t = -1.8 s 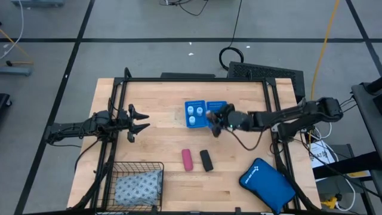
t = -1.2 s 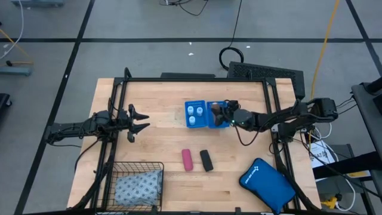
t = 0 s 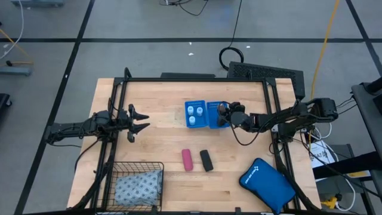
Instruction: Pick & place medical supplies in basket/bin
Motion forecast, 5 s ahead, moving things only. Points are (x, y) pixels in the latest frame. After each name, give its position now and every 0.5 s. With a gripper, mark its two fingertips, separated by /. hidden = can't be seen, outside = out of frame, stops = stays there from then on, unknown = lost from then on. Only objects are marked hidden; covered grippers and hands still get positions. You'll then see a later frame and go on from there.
brown bottle: (222, 110) (222, 110) (221, 112) (216, 116) (213, 120) (213, 117) (213, 112) (212, 112) (212, 114) stops
robot's right gripper: (216, 108)/(220, 107) (216, 109)/(221, 106) (216, 109)/(221, 106) (210, 114)/(214, 111) (208, 120)/(212, 116) (209, 113)/(213, 109) (210, 112)/(214, 107) (207, 115)/(209, 108) (208, 117)/(210, 111) (208, 118)/(209, 112) (205, 117)/(207, 111)

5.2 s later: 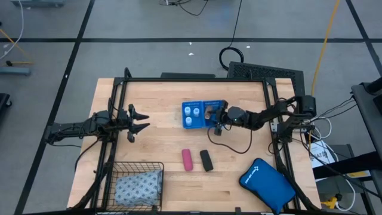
robot's left gripper: (150, 118)/(150, 124) (150, 117)/(150, 125) (150, 118)/(150, 124) (150, 118)/(150, 124) (150, 118)/(150, 124) (150, 118)/(150, 124) (147, 112)/(146, 118) (150, 114)/(150, 117) (167, 127)/(168, 135) (191, 150)/(190, 160) (188, 151)/(188, 159)
robot's right gripper: (204, 117)/(206, 111) (204, 115)/(206, 109) (208, 114)/(210, 107) (213, 147)/(211, 136) (230, 144)/(227, 132) (241, 141)/(239, 130) (243, 142)/(241, 131) stops

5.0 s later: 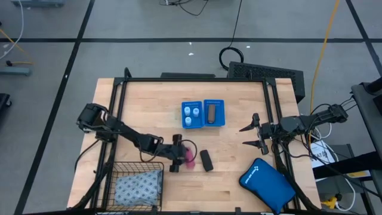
pink bottle: (189, 158) (190, 143) (190, 143) (190, 143) (190, 143) (194, 149) (196, 152) (196, 152) (197, 152) (198, 147) (201, 143)
robot's left gripper: (188, 151)/(188, 159) (191, 139)/(192, 146) (193, 144)/(193, 153) (191, 130)/(191, 138) (188, 140)/(189, 148) (192, 156)/(192, 162) (196, 150)/(194, 159) (196, 144)/(191, 155) (199, 148)/(194, 156) (198, 143)/(198, 152) (200, 143)/(203, 150)
robot's right gripper: (244, 141)/(242, 130) (243, 140)/(241, 130) (241, 135)/(241, 125) stops

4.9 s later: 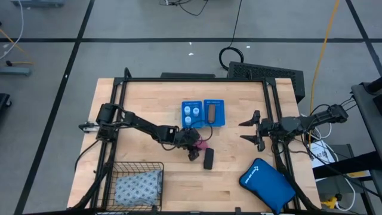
pink bottle: (199, 144) (209, 140) (215, 131) (216, 133) (216, 133) (216, 133) (216, 133) (220, 133) (227, 135) (224, 138) (222, 140)
robot's left gripper: (198, 142)/(201, 150) (209, 138)/(211, 145) (217, 128)/(219, 136) (218, 129)/(219, 138) (218, 128)/(219, 137) (218, 128)/(219, 137) (217, 129)/(219, 138) (217, 130)/(219, 139) (217, 131)/(218, 140) (218, 135)/(219, 145) (220, 133)/(222, 144)
robot's right gripper: (242, 134)/(241, 124) (242, 133)/(241, 123) (236, 132)/(236, 123) (228, 135)/(227, 124) (224, 136)/(223, 123) (215, 137)/(215, 124) (215, 134)/(215, 127) (222, 130)/(222, 127) (229, 132)/(228, 129) (221, 136)/(221, 133) (220, 138)/(220, 135)

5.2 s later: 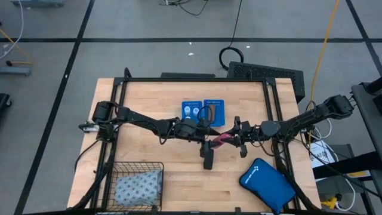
pink bottle: (222, 140) (220, 140) (220, 131) (219, 117) (217, 112) (223, 115) (225, 118) (225, 119) (223, 120) (220, 115) (219, 112)
robot's left gripper: (221, 134)/(222, 143) (220, 137)/(221, 142) (220, 127)/(221, 129) (220, 114)/(221, 116) (217, 110)/(219, 111) (225, 113)/(226, 115) (226, 116)/(227, 118) (227, 117)/(227, 120) (225, 117)/(226, 122) (203, 104)/(206, 112) (196, 104)/(200, 111)
robot's right gripper: (221, 138)/(220, 135) (219, 139)/(218, 135) (227, 131)/(227, 124) (229, 123)/(231, 117) (232, 116)/(235, 112) (232, 116)/(234, 112) (231, 121)/(232, 112) (221, 123)/(222, 115) (220, 121)/(221, 119) (218, 116)/(219, 115) (217, 111)/(218, 110)

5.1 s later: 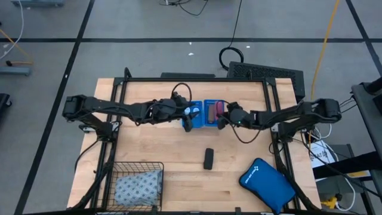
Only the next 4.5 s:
robot's right gripper: (216, 113)/(217, 112) (214, 114)/(217, 113) (214, 115)/(218, 112) (211, 113)/(216, 110) (208, 118)/(211, 112) (205, 147)/(204, 138) (207, 164)/(202, 154) (207, 159)/(204, 149) (205, 153)/(206, 145) (207, 156)/(204, 148)

